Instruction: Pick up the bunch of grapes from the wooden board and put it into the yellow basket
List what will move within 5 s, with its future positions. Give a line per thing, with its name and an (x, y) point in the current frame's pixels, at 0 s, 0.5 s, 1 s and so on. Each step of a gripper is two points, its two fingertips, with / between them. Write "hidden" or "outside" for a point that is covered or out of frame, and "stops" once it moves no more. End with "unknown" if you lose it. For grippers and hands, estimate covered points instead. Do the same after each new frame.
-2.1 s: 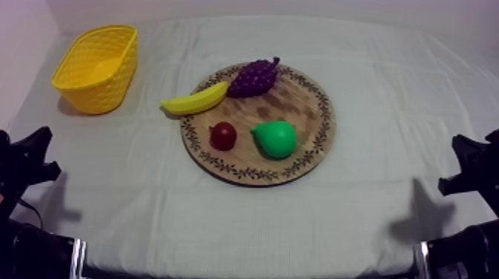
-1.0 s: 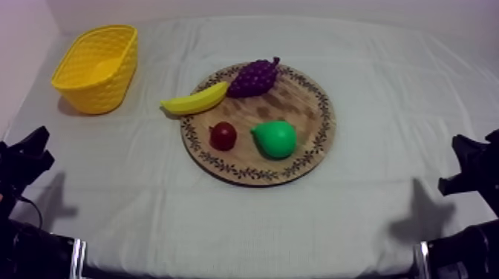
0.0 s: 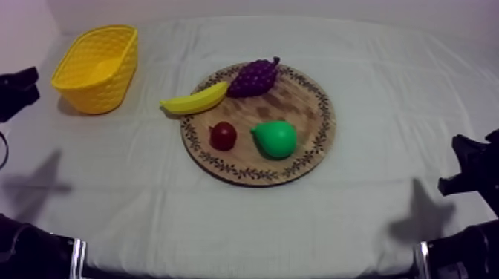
robot's left gripper: (36, 76)/(36, 76) (54, 24)/(54, 24) outside outside outside outside (209, 6)/(223, 17) (197, 12)/(229, 46) (216, 43)/(244, 76) (241, 54)/(267, 86) (244, 56)/(270, 85)

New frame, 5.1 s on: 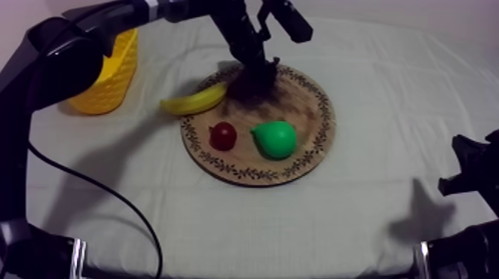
purple bunch of grapes: (253, 79) (251, 78) (250, 77) (254, 71) (235, 57) (200, 39) (165, 20) (137, 29) (109, 37) (81, 45) (94, 58)
robot's left gripper: (243, 57)/(270, 85) (237, 65)/(263, 90) (241, 69)/(261, 88) (244, 66)/(262, 86) (250, 63)/(269, 90) (224, 56)/(249, 87) (152, 12)/(182, 29) (98, 5)/(127, 10) (81, 23)/(108, 24) (72, 47)/(98, 45) (73, 51)/(104, 49)

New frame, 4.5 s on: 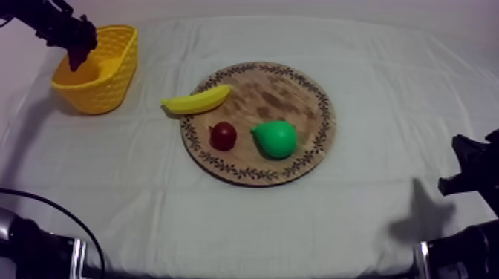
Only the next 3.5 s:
purple bunch of grapes: (81, 45) (94, 58) (103, 68) stops
robot's left gripper: (72, 47)/(98, 45) (73, 51)/(104, 49) (71, 54)/(95, 52) (61, 67)/(64, 67) (53, 120)/(54, 120) (48, 147)/(48, 147) (41, 139)/(41, 139) (45, 139)/(45, 139)

